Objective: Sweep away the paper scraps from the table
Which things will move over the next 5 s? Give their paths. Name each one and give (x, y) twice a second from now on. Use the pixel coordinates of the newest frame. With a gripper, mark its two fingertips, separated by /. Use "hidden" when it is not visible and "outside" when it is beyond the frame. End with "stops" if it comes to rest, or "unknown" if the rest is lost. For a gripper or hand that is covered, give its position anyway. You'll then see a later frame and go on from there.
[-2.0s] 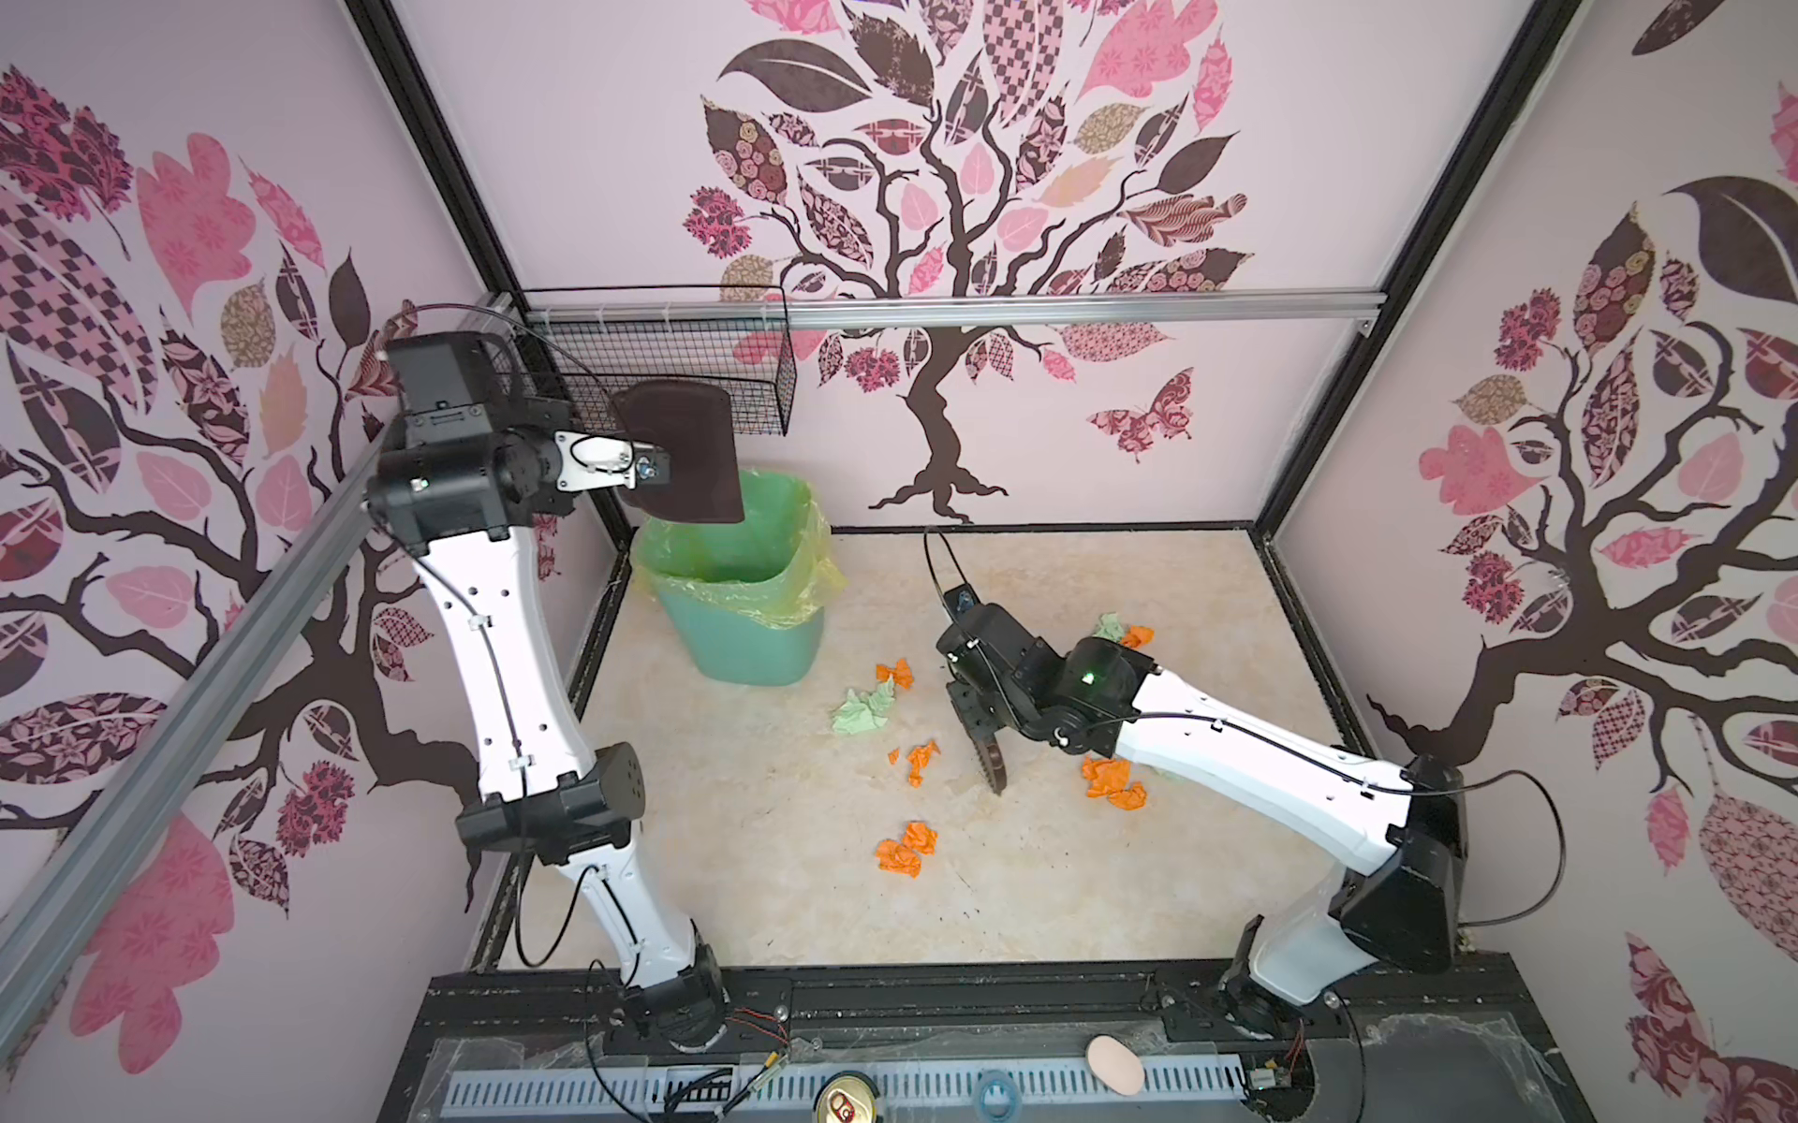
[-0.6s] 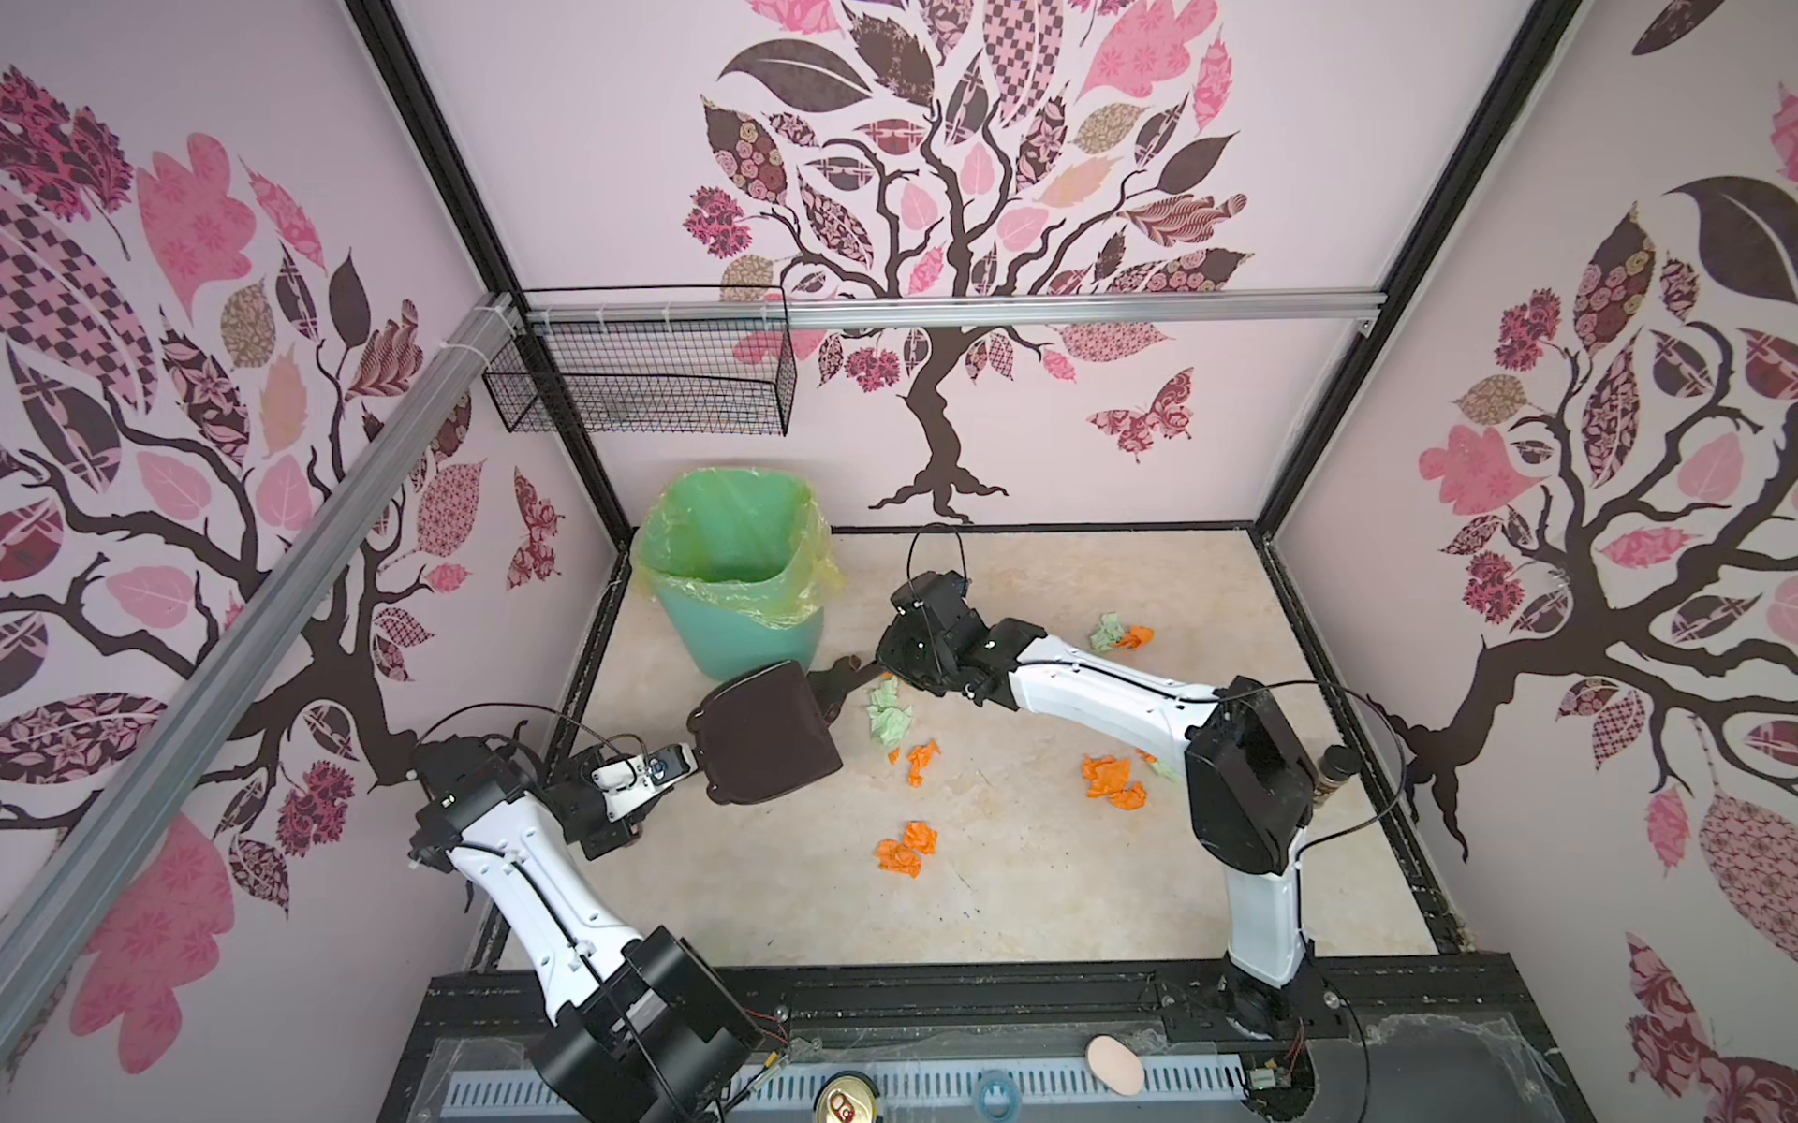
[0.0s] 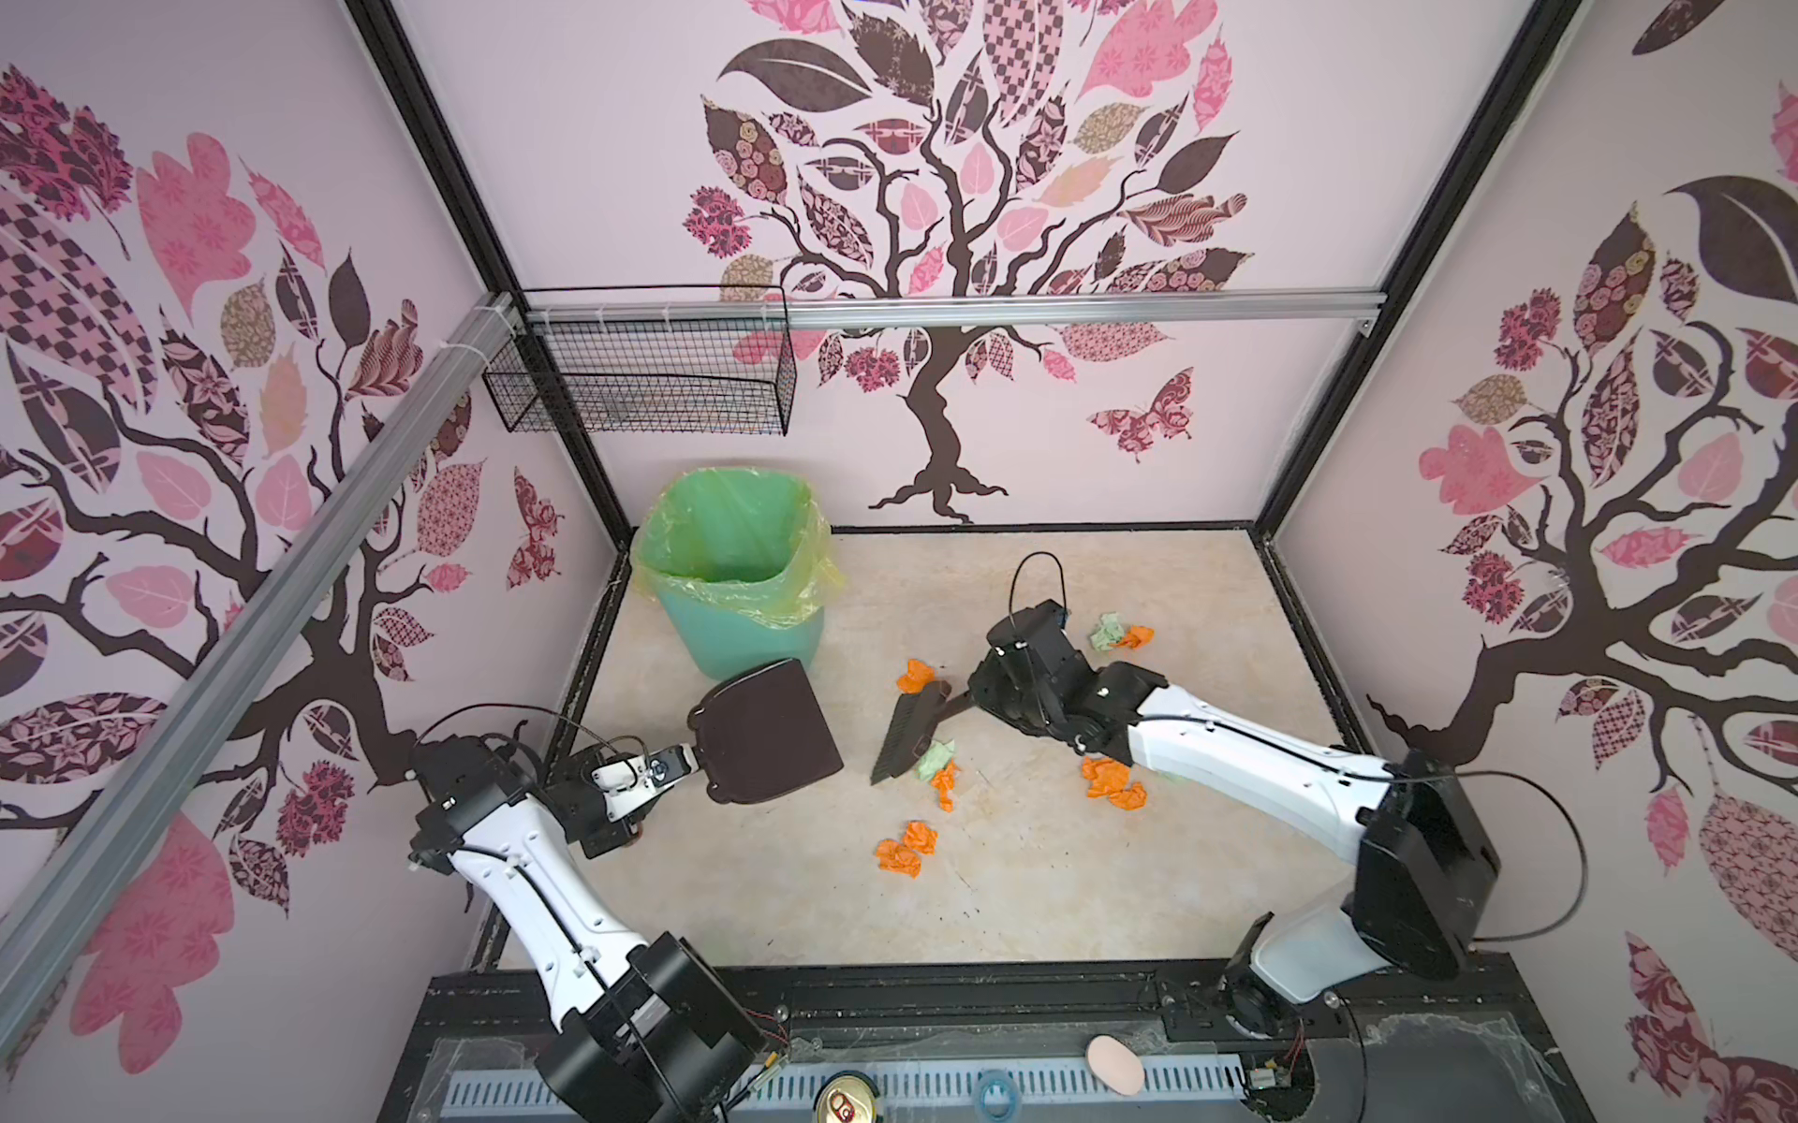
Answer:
brown dustpan: (756, 736) (753, 736) (753, 746) (755, 750) (751, 751) (746, 752) (745, 752) (745, 755) (747, 758) (801, 811) (814, 786)
brown hand brush: (919, 724) (913, 657) (911, 671) (930, 702) (920, 785) (904, 838) (907, 839) (918, 795) (929, 768) (1029, 686) (1061, 711)
green paper scrap: (935, 755) (955, 764) (955, 764) (955, 770) (957, 776) (958, 778) (958, 778) (963, 765) (979, 748) stops
small orange paper scrap: (916, 677) (924, 679) (924, 681) (945, 701) hidden hidden hidden hidden hidden (955, 699) (955, 699)
thin orange paper scrap: (944, 783) (975, 811) stops
crumpled orange paper scrap: (896, 856) (896, 856) (896, 856) (896, 856) hidden hidden hidden hidden hidden (935, 778) (935, 778)
crumpled orange paper scrap: (919, 837) (919, 837) (919, 837) (919, 837) hidden hidden hidden hidden hidden (958, 772) (958, 772)
robot's left gripper: (659, 765)/(666, 783) (656, 759)/(663, 777) (656, 765)/(661, 783) (660, 766)/(665, 784) (656, 766)/(660, 784) (653, 770)/(658, 789) (651, 772)/(656, 790) (650, 774)/(655, 792) (652, 777)/(658, 795) (716, 806)/(715, 824) (737, 777)/(737, 795)
robot's right gripper: (972, 679)/(986, 687) (973, 606)/(988, 614) (941, 610)/(955, 617) (998, 664)/(1012, 671) (922, 658)/(935, 653) (911, 758)/(922, 749) (910, 761)/(919, 750) (911, 727)/(920, 713) (918, 707)/(926, 693) (1016, 595)/(1034, 585) (1052, 658)/(1070, 651)

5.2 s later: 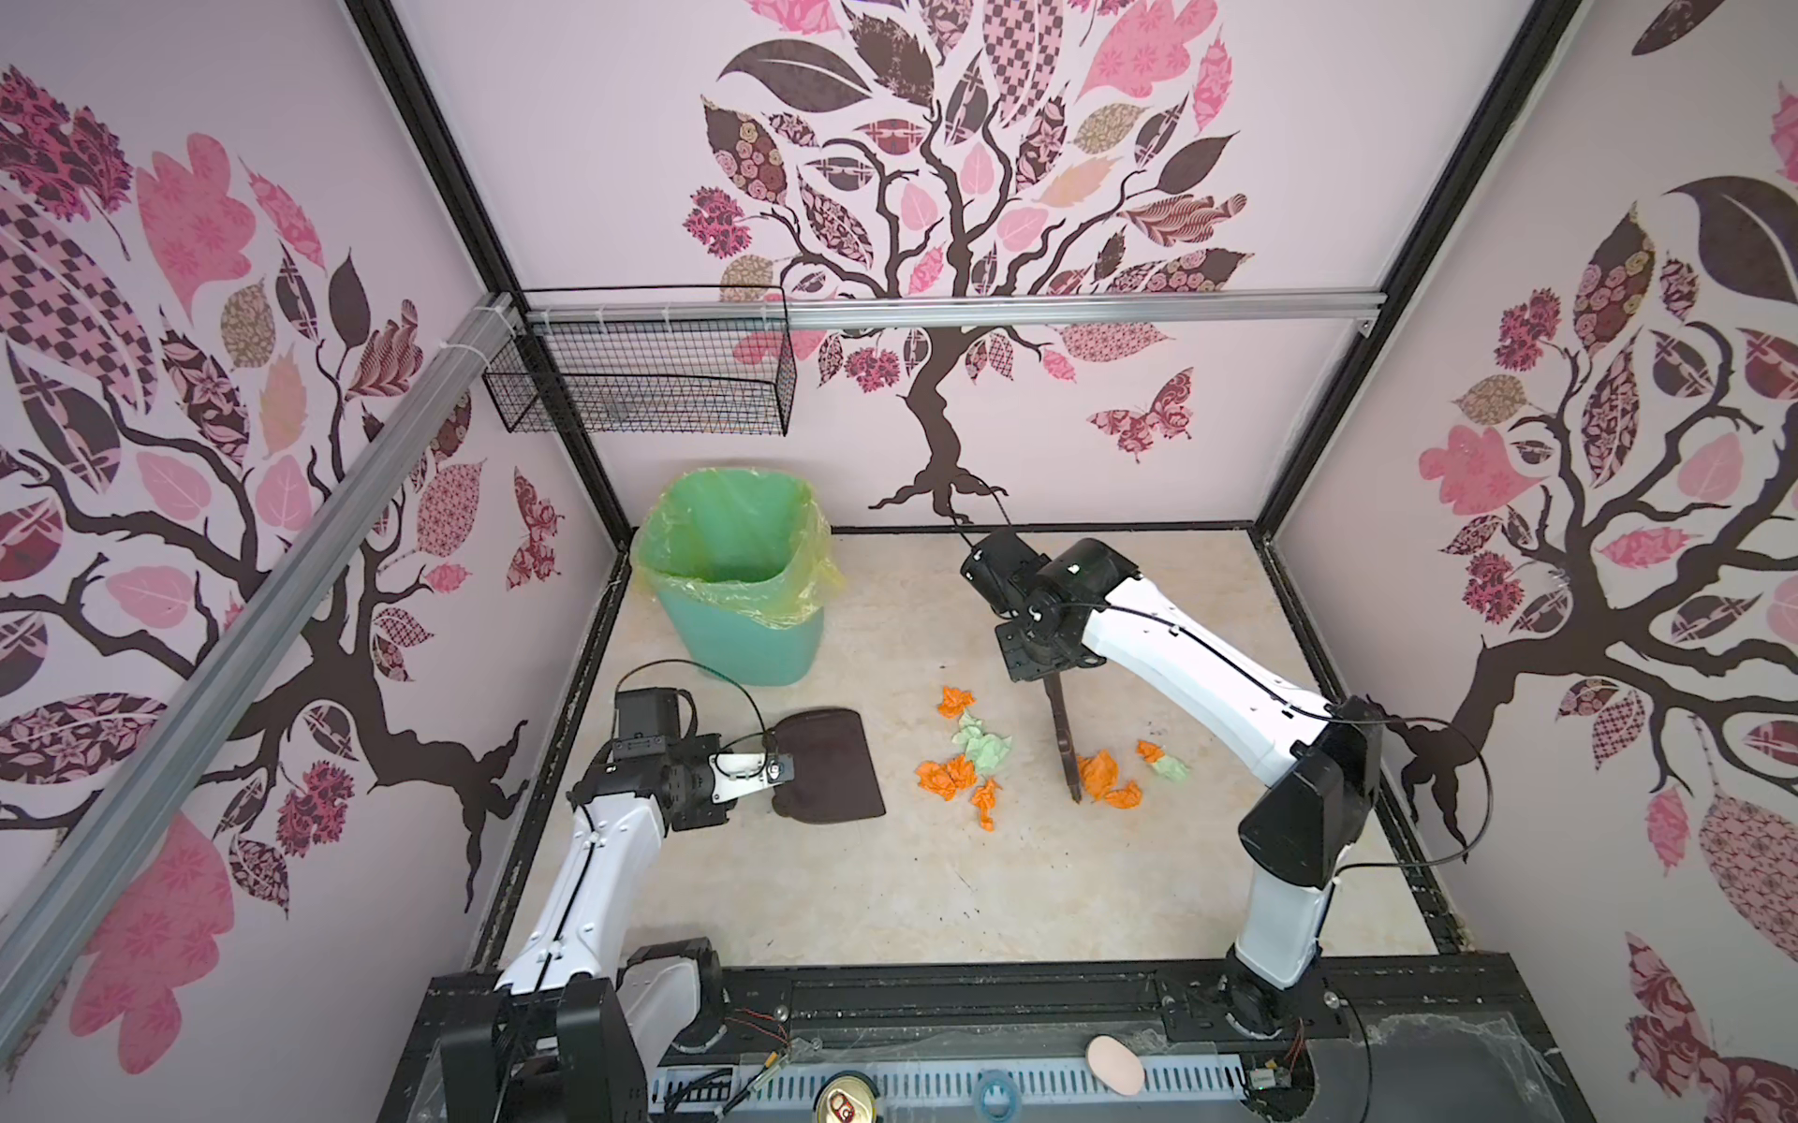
brown dustpan: (815, 766) (839, 780) stops
brown hand brush: (1062, 730) (1018, 742) (956, 750) (919, 736) (1004, 653) (966, 664) (929, 715) (893, 766) (936, 788) (978, 809) (979, 797)
green paper scrap: (980, 744) (974, 744) (929, 757) (875, 774) (889, 769) (886, 765) (885, 761) (854, 766) stops
small orange paper scrap: (955, 699) (955, 699) hidden hidden (944, 693) (944, 693) hidden (879, 769) stops
thin orange paper scrap: (986, 803) (984, 803) (951, 814) (914, 824) (938, 806) (938, 806) (938, 806) (939, 806) (940, 806) (941, 806) (912, 799)
crumpled orange paper scrap: (935, 778) (932, 782) (902, 801) (866, 825) stops
crumpled orange paper scrap: (958, 772) (954, 774) (920, 788) (877, 805) (879, 802) (877, 796) (877, 795) (854, 803) stops
robot's left gripper: (733, 767)/(735, 784) (755, 783)/(756, 800) (770, 783)/(771, 800) (774, 782)/(775, 800) (772, 790)/(774, 807) (769, 793)/(771, 810) (770, 793)/(772, 810) (770, 794)/(772, 811) (770, 787)/(771, 803) (765, 768)/(765, 784) (769, 783)/(768, 799)
robot's right gripper: (1035, 658)/(1053, 652) (980, 673)/(997, 666) (914, 689)/(932, 681) (889, 673)/(908, 665) (957, 603)/(970, 590) (907, 622)/(915, 607) (865, 688)/(872, 671) (818, 733)/(826, 714) (902, 678)/(917, 663) (935, 741)/(953, 731) (877, 715)/(896, 708)

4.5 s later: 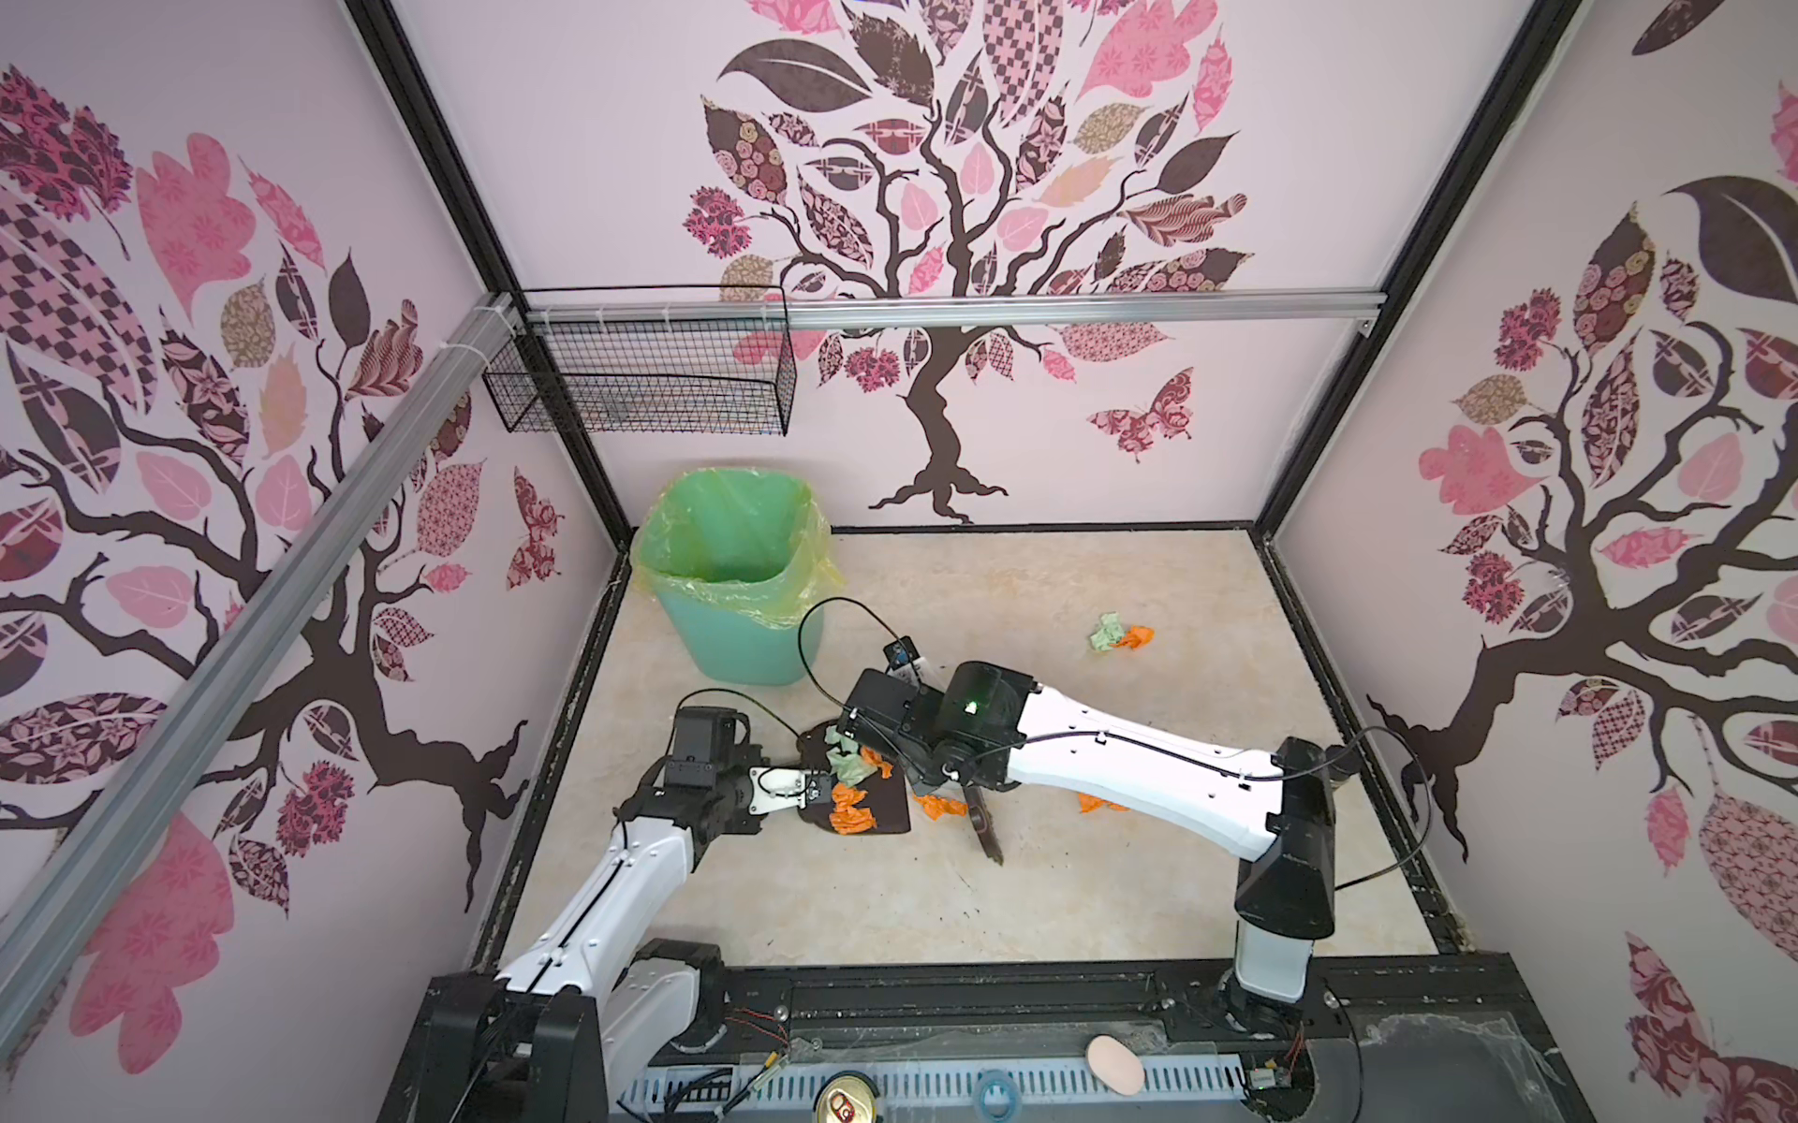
brown dustpan: (846, 780) (851, 780) (856, 780) (833, 741) (793, 730) (767, 766) (764, 766) stops
brown hand brush: (978, 809) (979, 797) (980, 785) (1009, 786) (1026, 789) (984, 769) (949, 745) (953, 739) (968, 744) stops
green paper scrap: (846, 755) (847, 755) (848, 755) (812, 723) (757, 689) (719, 695) stops
small orange paper scrap: (877, 758) (878, 758) (879, 758) (860, 713) (841, 643) (850, 598) stops
thin orange paper scrap: (941, 806) (912, 799) (883, 793) (863, 733) (848, 663) (866, 689) (874, 710) stops
crumpled orange paper scrap: (851, 820) (858, 821) (864, 822) (836, 752) (807, 685) (813, 738) (815, 766) stops
crumpled orange paper scrap: (846, 797) (847, 800) (848, 803) (826, 740) (801, 682) (849, 663) (877, 651) stops
robot's left gripper: (765, 768)/(765, 784) (769, 783)/(768, 799) (773, 784)/(774, 800) (762, 743)/(764, 760) (741, 712)/(741, 713) (708, 714)/(709, 719) (604, 758)/(625, 797) (688, 777)/(693, 827) (696, 788)/(695, 835) (698, 778)/(700, 822) (686, 762)/(690, 790)
robot's right gripper: (935, 741)/(953, 731) (877, 715)/(896, 708) (944, 708)/(964, 701) (1039, 715)/(1061, 711) (1025, 712)/(1045, 708) (989, 712)/(1009, 706) (941, 682)/(959, 675) (959, 689)/(977, 683) (977, 688)/(994, 682) stops

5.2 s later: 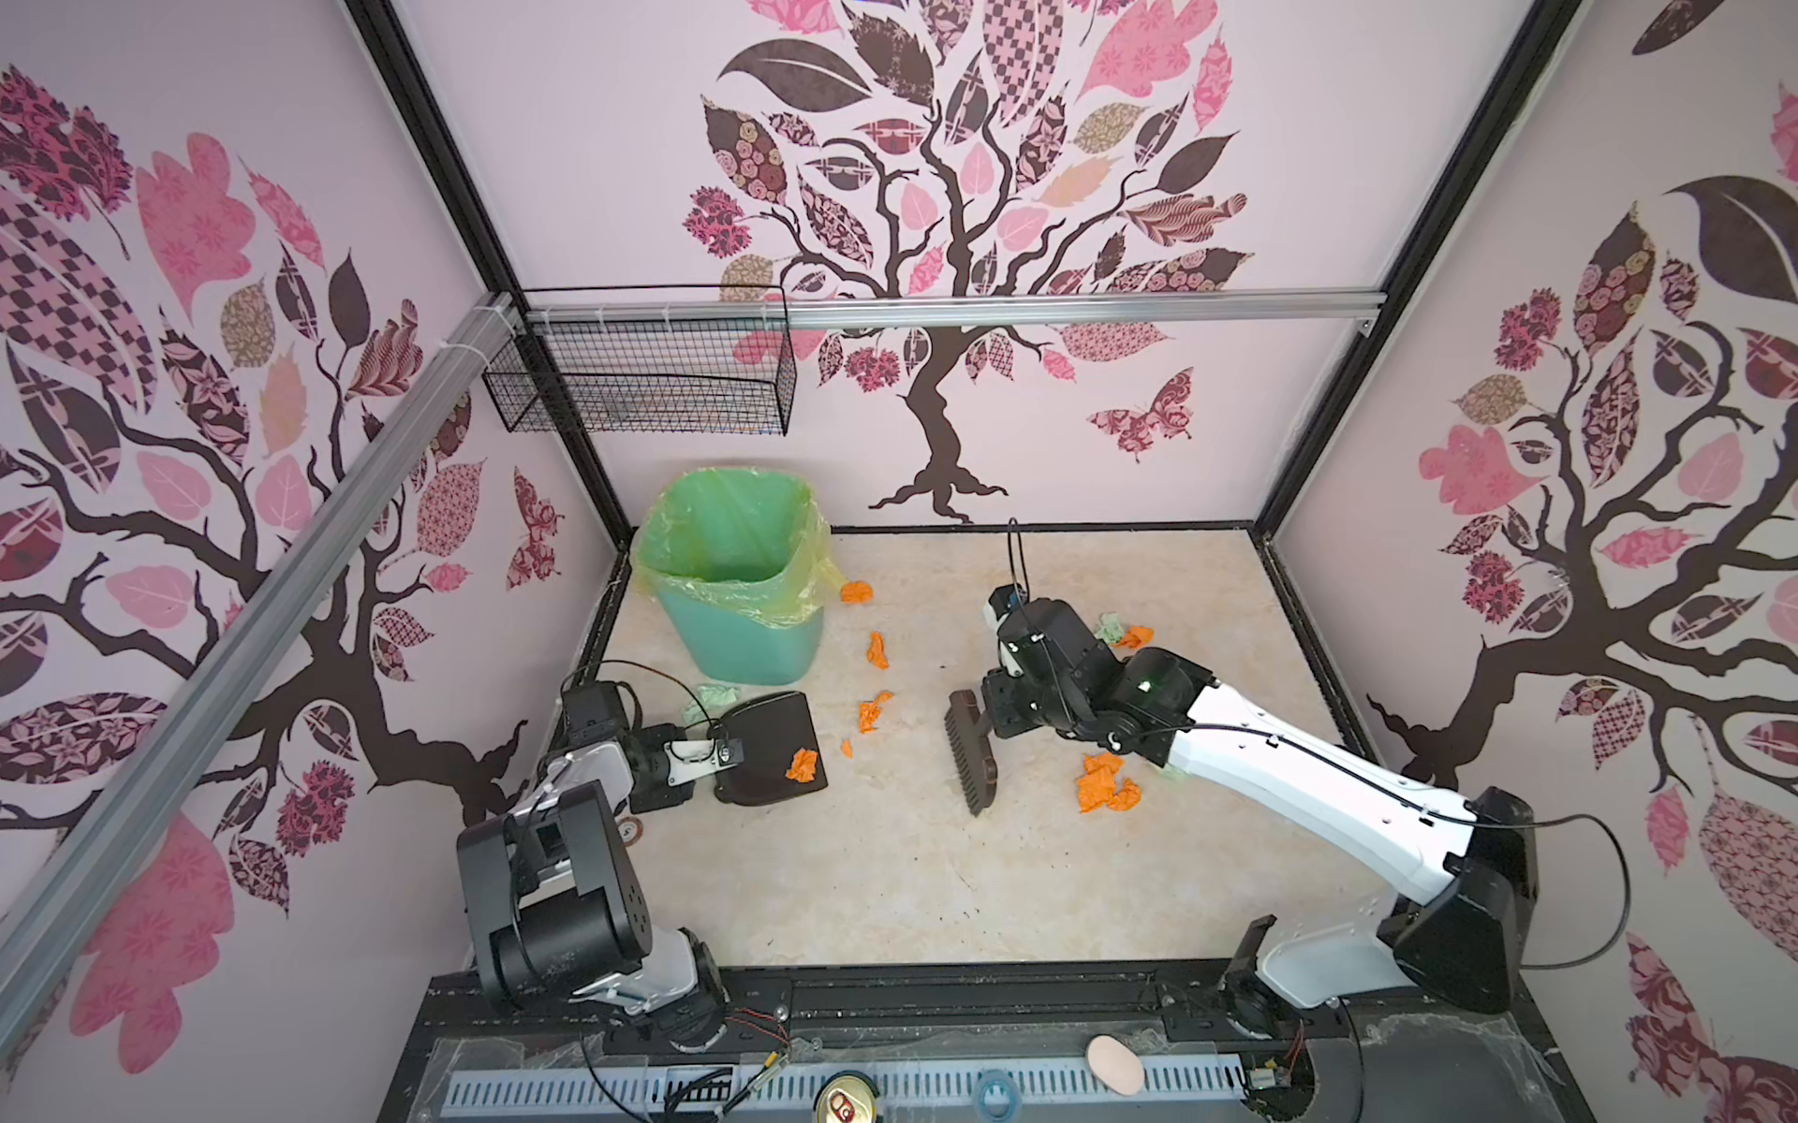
brown dustpan: (756, 750) (756, 750) (756, 750) (756, 763) (761, 811) (739, 806) (723, 783) (701, 783) stops
brown hand brush: (972, 744) (969, 744) (969, 741) (969, 744) (967, 747) (937, 758) (910, 756) (852, 748) (842, 758) stops
crumpled orange paper scrap: (801, 764) (801, 764) (801, 764) (803, 774) (814, 812) (797, 780) (804, 758) hidden (812, 766) hidden hidden
robot's left gripper: (685, 753)/(689, 787) (689, 758)/(689, 790) (690, 766)/(689, 792) (689, 773)/(688, 788) (686, 821)/(686, 838) (656, 816)/(659, 833) (629, 795)/(633, 812) (579, 761)/(582, 768) (587, 775)/(602, 813) (588, 772)/(593, 798) (612, 778)/(614, 803)
robot's right gripper: (984, 689)/(1001, 684) (982, 689)/(998, 683) (980, 688)/(997, 681) (979, 688)/(996, 682) (977, 691)/(994, 685) (945, 701)/(961, 694) (932, 696)/(948, 690) (897, 681)/(912, 678) (879, 688)/(894, 685) stops

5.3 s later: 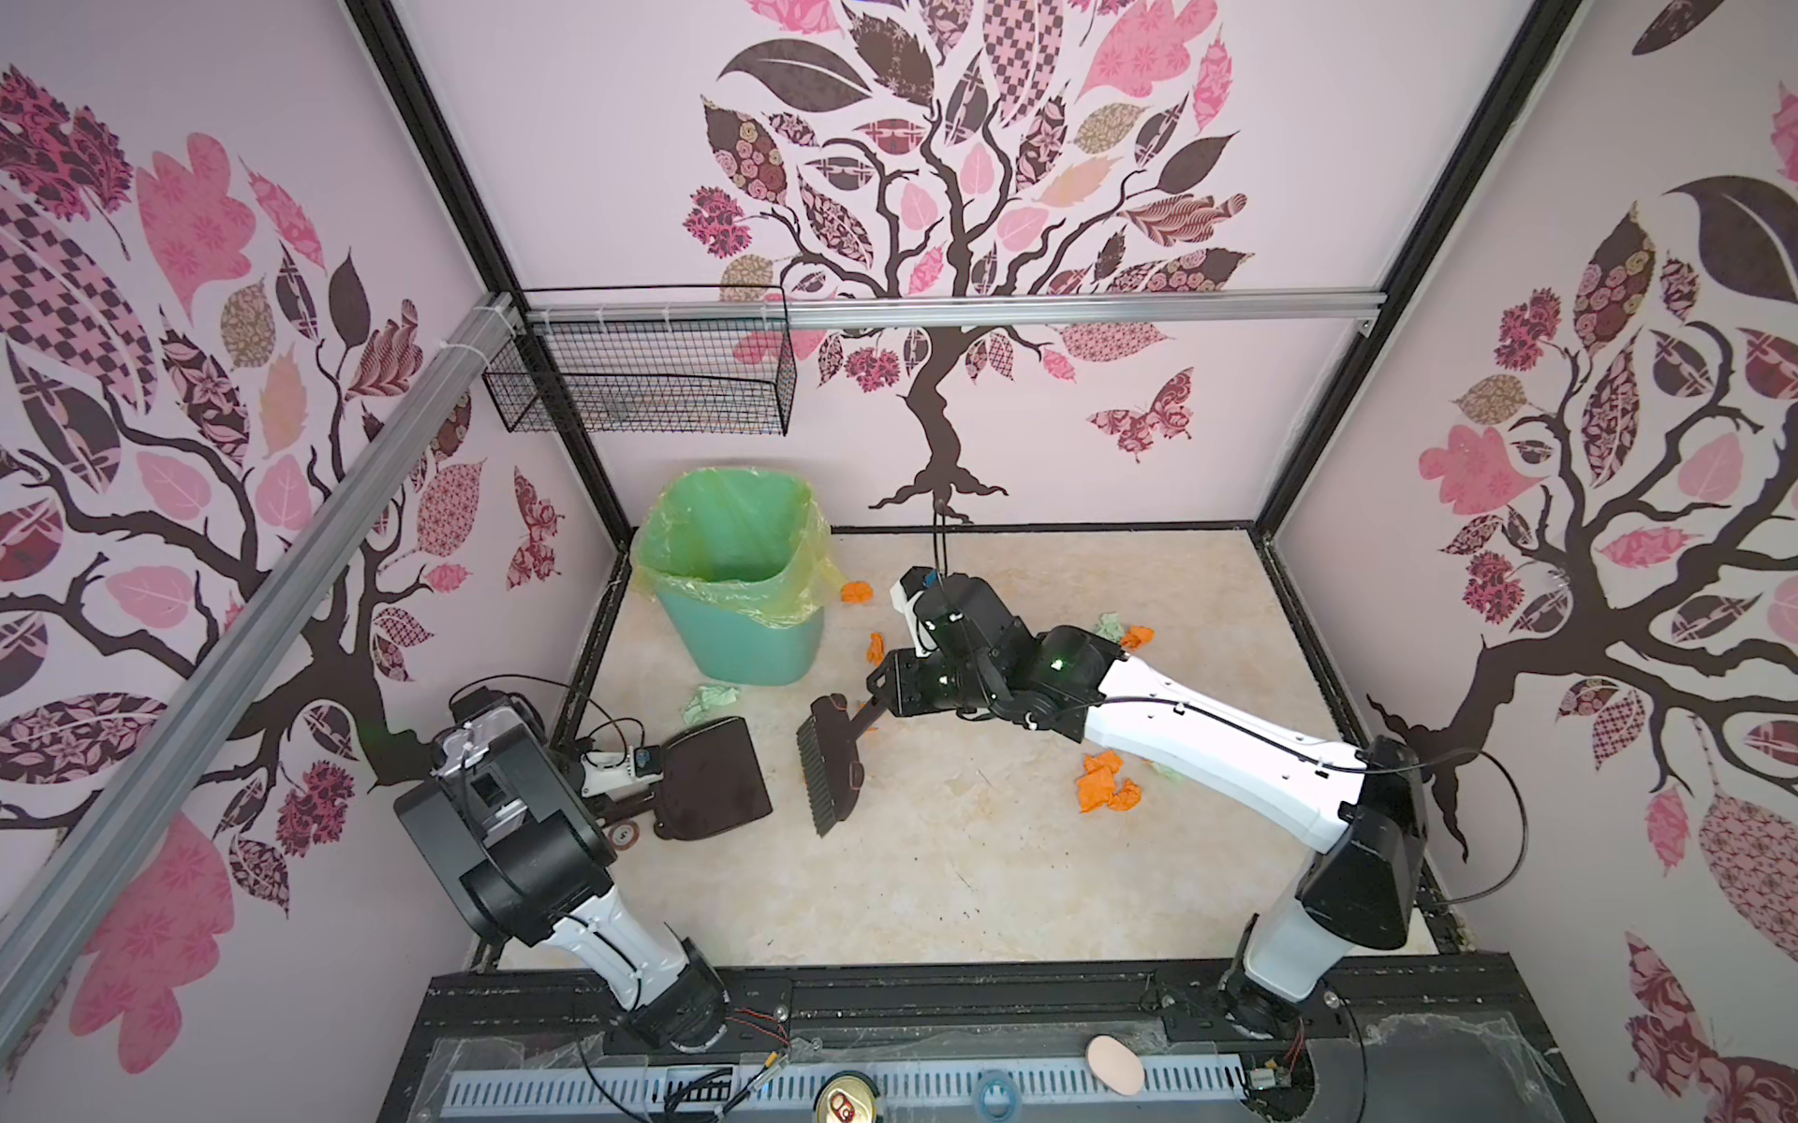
brown dustpan: (697, 783) (697, 783) (705, 796) (692, 782) (720, 802) (746, 817) (753, 803) stops
robot's left gripper: (608, 786)/(610, 809) (611, 803)/(611, 809) (615, 804)/(615, 805) (601, 767)/(601, 768) (648, 809)/(647, 811) (661, 799)/(661, 800) (670, 773)/(668, 802) (644, 741)/(646, 783) (667, 797)/(668, 840) (664, 792)/(664, 834) (663, 769)/(661, 810)

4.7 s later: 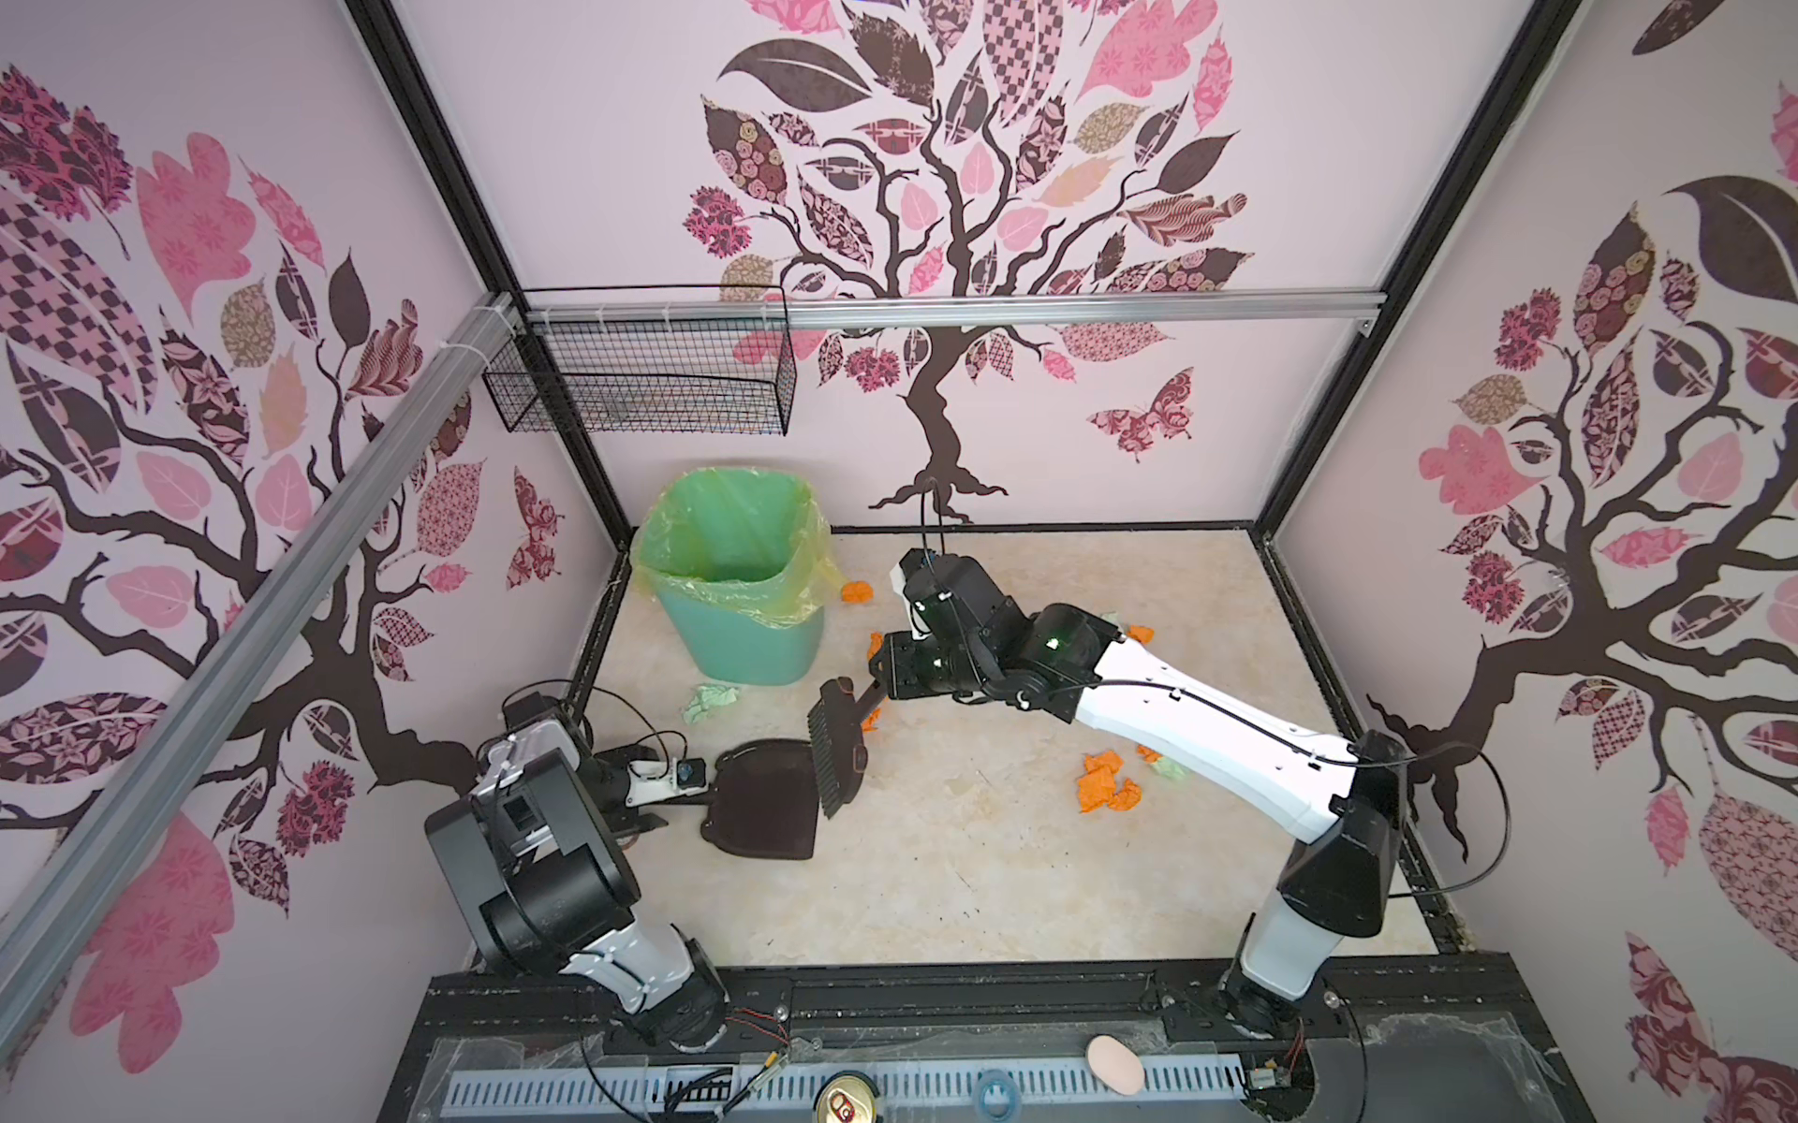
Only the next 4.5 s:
brown dustpan: (750, 800) (750, 800) (750, 800) (752, 794) (746, 792) (720, 783) (675, 763) (657, 744) stops
brown hand brush: (840, 738) (837, 738) (840, 741) (846, 747) (848, 749) (871, 736) (820, 710) (776, 707) (752, 706) (728, 705)
robot's left gripper: (661, 781)/(660, 823) (666, 772)/(663, 814) (672, 780)/(667, 820) (671, 789)/(669, 808) (666, 794)/(664, 813) (625, 794)/(627, 814) (562, 791)/(566, 809) (541, 767)/(547, 786) stops
robot's right gripper: (869, 667)/(886, 665) (867, 666)/(884, 664) (868, 668)/(885, 666) (870, 676)/(887, 673) (871, 676)/(888, 674) (893, 664)/(910, 663) (864, 640)/(879, 639) (821, 648)/(834, 650) (760, 645)/(773, 649) (750, 653)/(764, 658)

